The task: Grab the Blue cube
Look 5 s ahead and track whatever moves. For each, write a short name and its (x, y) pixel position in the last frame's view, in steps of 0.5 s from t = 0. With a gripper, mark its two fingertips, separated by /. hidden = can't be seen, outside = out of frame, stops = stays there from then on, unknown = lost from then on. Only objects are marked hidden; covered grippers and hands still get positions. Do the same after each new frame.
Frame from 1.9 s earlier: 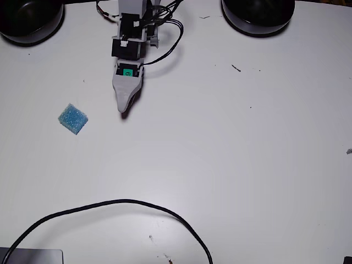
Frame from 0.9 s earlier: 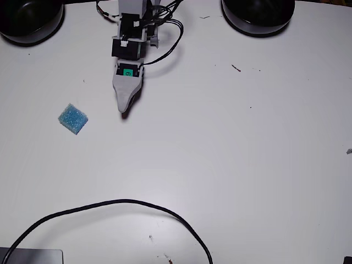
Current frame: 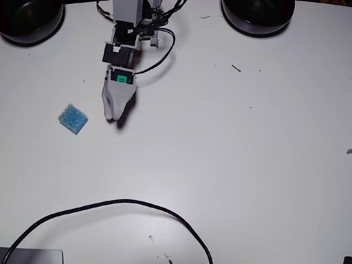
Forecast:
blue foam cube: (73, 119) (73, 119) (73, 119) (73, 119) (73, 119) (73, 119) (73, 119) (73, 119) (71, 119) (96, 129) (172, 114)
robot gripper: (109, 118)/(116, 119) (100, 119)/(113, 123) (91, 119)/(109, 127) (78, 116)/(98, 126) (66, 112)/(87, 126) (58, 114)/(81, 130) (57, 115)/(79, 131) (63, 115)/(88, 130) (62, 115)/(82, 131) (85, 128)/(108, 138) (159, 120)/(188, 115)

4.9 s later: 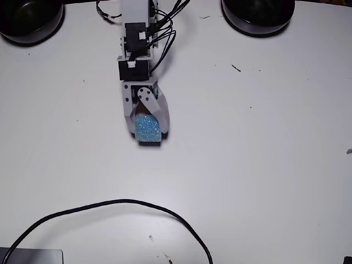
blue foam cube: (147, 128) (239, 74) (249, 32) hidden hidden hidden hidden (244, 8) stops
robot gripper: (134, 133)/(164, 133) (230, 87)/(251, 67) (247, 44)/(257, 22) (255, 13)/(257, 2) (254, 1)/(249, 0) (249, 10)/(246, 4) (242, 28)/(249, 11) (235, 45)/(252, 18) (206, 72)/(236, 47) (165, 98)/(194, 84) (129, 110)/(143, 110)

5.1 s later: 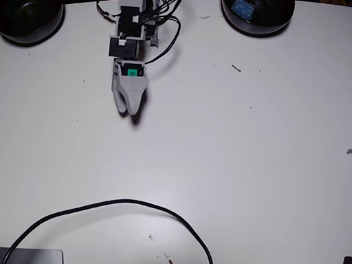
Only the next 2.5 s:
robot gripper: (123, 112)/(133, 114) (118, 115)/(117, 116) (132, 122)/(138, 122) (132, 122)/(140, 119) stops

